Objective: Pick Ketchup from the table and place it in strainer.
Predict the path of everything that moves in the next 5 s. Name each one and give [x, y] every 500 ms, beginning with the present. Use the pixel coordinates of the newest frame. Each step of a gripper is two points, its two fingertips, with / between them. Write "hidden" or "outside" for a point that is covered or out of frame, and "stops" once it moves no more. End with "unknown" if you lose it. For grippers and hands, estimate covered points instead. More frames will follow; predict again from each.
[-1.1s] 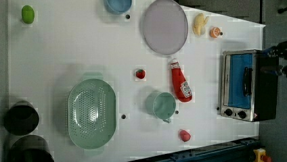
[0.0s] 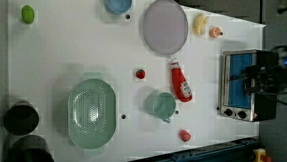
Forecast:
red ketchup bottle: [181, 82] [181, 82] [181, 82] [180, 81] [181, 80] [203, 77] [199, 81] [165, 88] [110, 110] [91, 118] [88, 118]
black robot gripper: [229, 78]/[243, 91] [203, 88]/[207, 88] [192, 83]/[197, 84] [179, 88]/[189, 87] [174, 88]/[185, 87] [195, 87]/[205, 86] [189, 92]/[200, 93] [153, 101]/[164, 103] [99, 122]/[108, 124] [98, 119]/[107, 119] [164, 91]/[171, 96]

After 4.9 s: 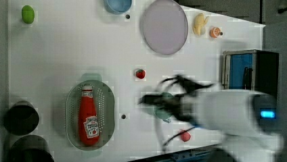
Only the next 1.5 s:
black robot gripper: [139, 101]/[145, 100] [238, 64]/[249, 86] [264, 75]/[272, 98] [261, 77]/[270, 99]

